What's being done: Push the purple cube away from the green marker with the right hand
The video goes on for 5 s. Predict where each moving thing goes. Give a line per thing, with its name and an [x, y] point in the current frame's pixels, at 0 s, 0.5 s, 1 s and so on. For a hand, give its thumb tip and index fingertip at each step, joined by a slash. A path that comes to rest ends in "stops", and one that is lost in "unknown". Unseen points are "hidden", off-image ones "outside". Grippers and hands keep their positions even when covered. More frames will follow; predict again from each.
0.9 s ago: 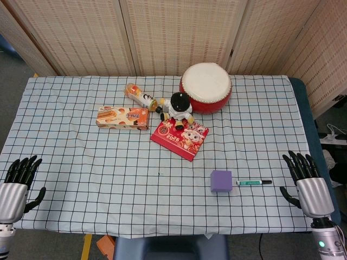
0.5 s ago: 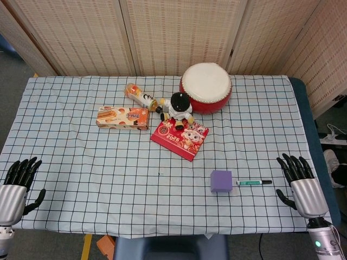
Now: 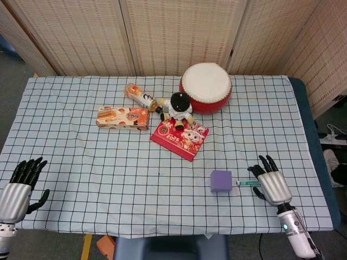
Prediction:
purple cube: [221, 181] [221, 181] [221, 181] [221, 181] [221, 181] [221, 181] [220, 182] [210, 183] [186, 187] [165, 192] [162, 193]
green marker: [254, 183] [254, 183] [254, 183] [255, 184] [257, 185] [257, 181] [251, 179] [238, 179] [212, 179] [192, 179] [196, 180]
right robot hand: [254, 188]/[248, 169] [252, 188]/[248, 177] [251, 187]/[248, 177] [250, 188]/[247, 178] [251, 188]/[249, 178] [251, 184]/[249, 175] [246, 183]/[242, 173] [232, 182]/[228, 173] [207, 182]/[203, 173] [186, 184]/[182, 174] [191, 185]/[186, 176]

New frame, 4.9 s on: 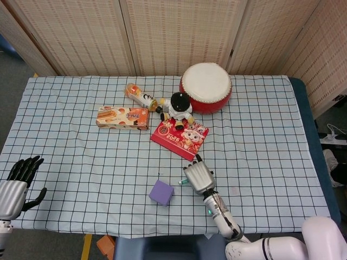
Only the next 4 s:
purple cube: [162, 193] [162, 193] [150, 188] [134, 186] [123, 187] [119, 188] stops
green marker: [196, 178] [196, 190] [178, 185] [161, 180] [150, 178] [178, 174] [221, 178] [224, 178] [222, 175]
left robot hand: [45, 188]/[43, 159] [48, 189]/[46, 161] [46, 189]/[44, 160] [46, 189]/[45, 160] [46, 189]/[45, 160] [46, 190]/[46, 161] [50, 191]/[50, 163] [46, 190]/[45, 161] [41, 188]/[39, 159]
right robot hand: [190, 183]/[185, 173] [191, 195]/[186, 186] [172, 190]/[166, 181] [153, 185]/[149, 176] [142, 183]/[138, 173] [171, 179]/[167, 168] [215, 182]/[212, 172] [242, 185]/[239, 165] [261, 187]/[260, 157]

